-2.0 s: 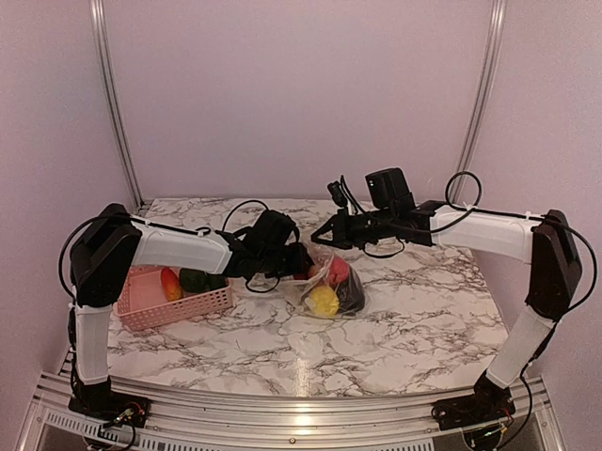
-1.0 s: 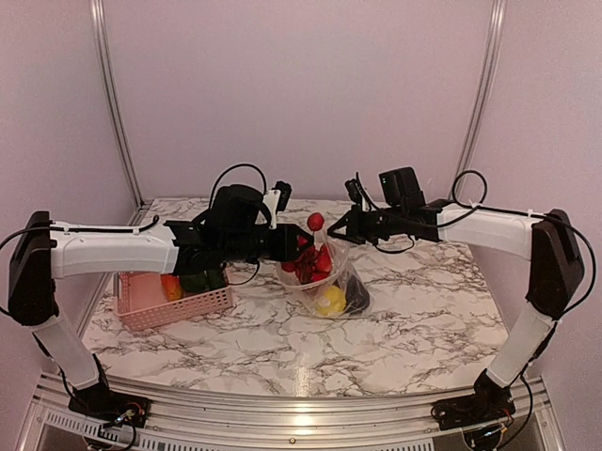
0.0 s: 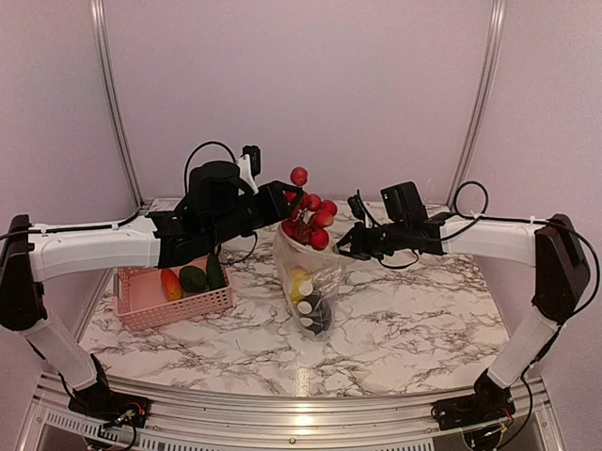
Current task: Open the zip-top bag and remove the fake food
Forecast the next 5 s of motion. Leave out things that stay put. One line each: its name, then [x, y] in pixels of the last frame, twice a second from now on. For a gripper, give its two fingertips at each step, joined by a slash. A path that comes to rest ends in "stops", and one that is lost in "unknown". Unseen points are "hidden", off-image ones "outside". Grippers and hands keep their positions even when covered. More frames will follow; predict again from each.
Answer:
clear zip-top bag: [309, 278] [306, 278] [311, 264] [328, 259] [336, 254] [336, 258] [332, 261] [329, 264] [325, 271] [328, 274] [333, 273]
bunch of red fruit: [308, 215] [318, 199] [266, 151] [175, 224] [154, 262] [153, 283] [152, 295] stops
yellow fake fruit: [301, 286] [295, 284] [298, 281] [317, 278] [327, 274] [329, 275] [327, 277] [326, 277] [322, 278] [322, 278] [326, 277]
dark purple eggplant: [315, 313] [314, 308] [318, 305] [340, 298] [354, 290] [357, 285] stops
red fake apple: hidden [294, 276] [298, 273] [316, 270] [323, 263] [324, 261] [324, 260] [323, 260] [320, 264] [326, 262] [335, 256]
robot's left gripper: [290, 198]/[301, 193] [319, 185]/[329, 180] [258, 133]/[266, 124] [155, 190]/[163, 179] [133, 252]/[142, 242] [137, 269]/[148, 261] [143, 294]/[154, 288] [149, 247]/[172, 235] [257, 242]/[273, 238] [319, 253]/[332, 253] [315, 278]/[330, 280]
robot's right gripper: [333, 250]/[333, 250] [322, 243]/[322, 243] [334, 233]/[334, 233] [342, 212]/[342, 212] [347, 208]/[347, 208] [347, 203]/[347, 203] [339, 221]/[339, 221] [334, 221]/[334, 221] [317, 221]/[317, 221] [322, 231]/[322, 231] [340, 238]/[340, 238]

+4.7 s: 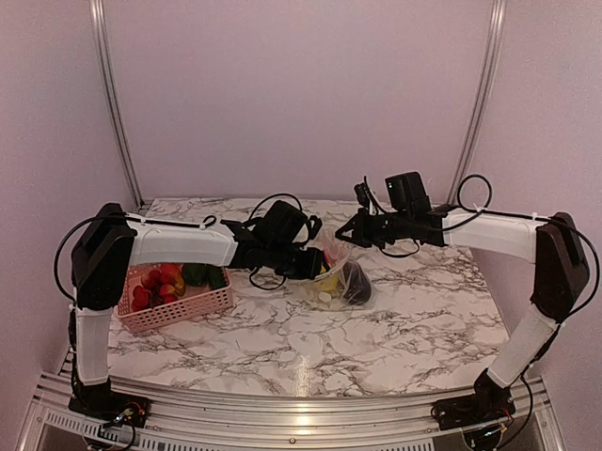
clear zip-top bag: [332, 273] [334, 273] [328, 275] [327, 276] [327, 276] [323, 276] [322, 274] [323, 280] [324, 277] [320, 274] [318, 276]
yellow fake fruit: [325, 278] [328, 275] [330, 275] [328, 274] [326, 274] [322, 272] [321, 272] [315, 280] [300, 263] [253, 246] [196, 271]
dark purple eggplant: [356, 283] [359, 282] [355, 283] [352, 283] [349, 285] [341, 290] [335, 294] [333, 296] [341, 298] stops
red fake apple: [332, 258] [338, 255] [337, 255] [336, 256] [335, 256] [336, 257] [337, 258] [336, 261] [342, 266] stops
robot's left gripper: [316, 272]/[329, 273] [317, 270]/[335, 273] [298, 280]/[319, 279] [300, 279]/[322, 277] [293, 282]/[315, 277] [298, 274]/[323, 268] [307, 266]/[331, 259] [305, 277]/[324, 273] [286, 260]/[306, 255] [234, 238]/[254, 229] [180, 271]/[200, 260]
robot's right gripper: [338, 234]/[338, 234] [339, 236]/[343, 238] [369, 228]/[383, 237] [358, 255]/[369, 263] [352, 262]/[356, 264] [341, 270]/[341, 270] [339, 273]/[339, 273] [344, 275]/[344, 275] [361, 280]/[361, 280] stops

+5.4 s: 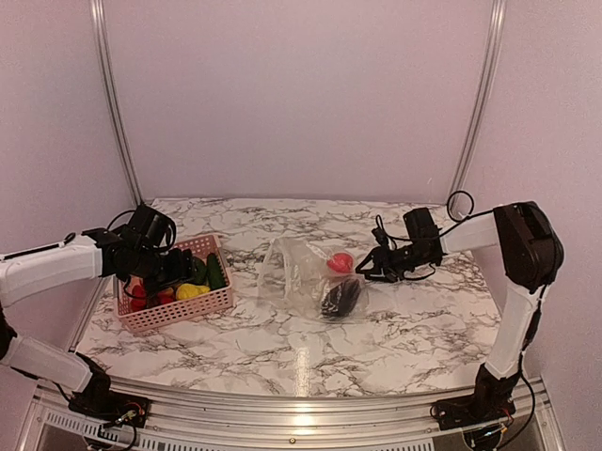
clear zip-top bag: [310, 281] [309, 283] [314, 283] [324, 285] [331, 290] [334, 291] [332, 292] [324, 289] [315, 278] [311, 287] [311, 287]
dark purple eggplant: [340, 298] [339, 297] [339, 297] [339, 297] [340, 298] [345, 300] [335, 296] [304, 282] [263, 264] [198, 245] [173, 267]
robot's left gripper: [172, 283]/[199, 272] [196, 262]/[220, 254] [257, 282]/[272, 278] [295, 292]/[309, 289] [324, 298]/[344, 292] [326, 305]/[350, 302] [313, 305]/[336, 303] [298, 285]/[322, 283] [252, 268]/[274, 263] [174, 253]/[196, 240] [158, 275]/[180, 261]
robot's right gripper: [358, 270]/[366, 276] [365, 261]/[375, 268] [362, 288]/[371, 295] [357, 303]/[359, 304] [355, 309]/[355, 309] [352, 306]/[352, 306] [354, 305]/[354, 305] [364, 301]/[364, 301] [371, 298]/[371, 298] stops

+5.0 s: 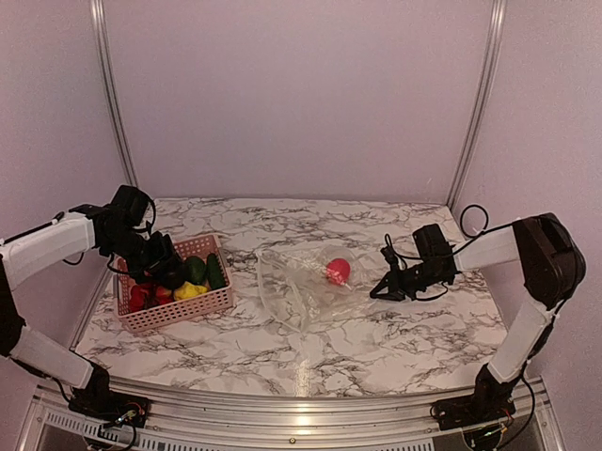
clear zip-top bag: [311, 287] [314, 288] [316, 290] [318, 291] [321, 293] [325, 295] [327, 299] [331, 300] [332, 302] [329, 305] [326, 305]
red fake apple: [338, 272] [340, 274] [343, 277] [345, 279] [346, 280] [342, 286] [337, 293] [338, 296] [321, 299] [263, 274] [196, 258]
robot's left gripper: [159, 276]/[180, 262] [159, 272]/[187, 251] [222, 278]/[244, 266] [259, 290]/[279, 282] [275, 293]/[293, 286] [284, 295]/[302, 286] [300, 303]/[317, 295] [327, 300]/[346, 291] [324, 304]/[342, 301] [269, 286]/[290, 281] [162, 243]/[183, 230]
robot's right gripper: [372, 295]/[372, 295] [370, 305]/[374, 308] [376, 272]/[387, 281] [360, 259]/[371, 268] [356, 264]/[366, 272] [351, 272]/[355, 276] [348, 287]/[348, 287] [340, 288]/[340, 288] [339, 293]/[339, 293] [366, 291]/[366, 291] [367, 291]/[367, 291]

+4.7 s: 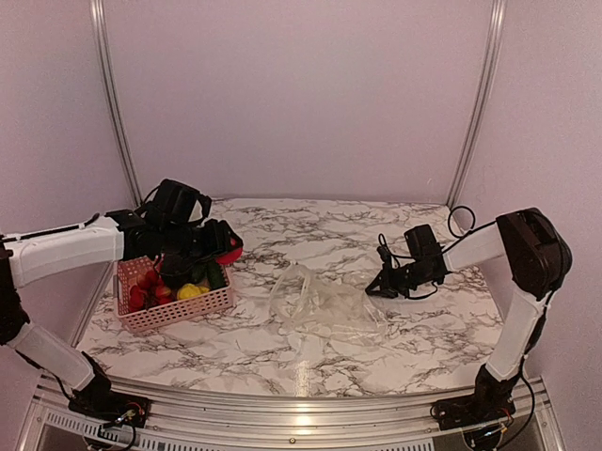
clear zip-top bag: [325, 306] [326, 304] [327, 299] [332, 292] [325, 290] [319, 290] [320, 289] [335, 273] [375, 247] [402, 238] [403, 242]
red fake apple: [229, 250] [165, 266] [136, 274] stops
robot's left gripper: [222, 253]/[241, 244] [128, 268]/[151, 253] [130, 255]/[160, 238] [250, 256]/[275, 249] [305, 287]/[308, 285] [293, 284]/[293, 284] [295, 282]/[295, 282] [288, 271]/[288, 271] [289, 215]/[314, 201] [216, 217]/[245, 202] [178, 200]/[205, 182]
robot's right gripper: [367, 291]/[367, 291] [368, 290]/[368, 290] [368, 280]/[368, 280] [369, 260]/[369, 260] [369, 252]/[377, 257] [385, 294]/[395, 303] [363, 297]/[370, 305] [381, 285]/[381, 285] [420, 256]/[420, 256] [430, 241]/[447, 256] [415, 209]/[434, 223]

